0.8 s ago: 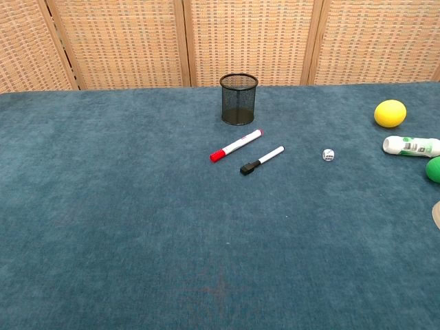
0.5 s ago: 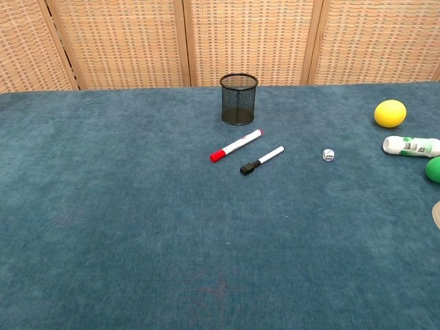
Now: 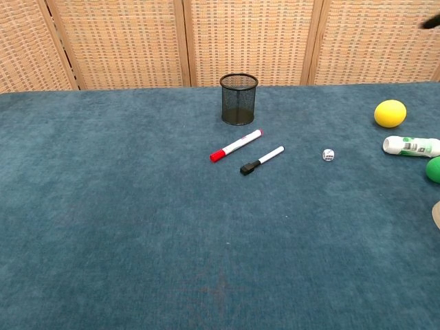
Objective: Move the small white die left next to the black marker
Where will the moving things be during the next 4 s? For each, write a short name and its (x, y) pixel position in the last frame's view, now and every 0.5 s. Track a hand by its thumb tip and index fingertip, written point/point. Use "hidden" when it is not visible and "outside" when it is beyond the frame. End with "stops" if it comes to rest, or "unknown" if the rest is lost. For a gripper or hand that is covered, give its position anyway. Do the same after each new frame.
small white die: (329, 155) (329, 155) (329, 155) (329, 155) (329, 155) (328, 154) (315, 134) (310, 63) (297, 123)
robot hand: (422, 26)/(417, 0) (344, 122)/(332, 111) (329, 153)/(322, 144) (336, 153)/(330, 145) (333, 158)/(327, 149) (330, 158)/(327, 149) (317, 137)/(313, 128) (314, 68)/(308, 55) (320, 56)/(310, 43)

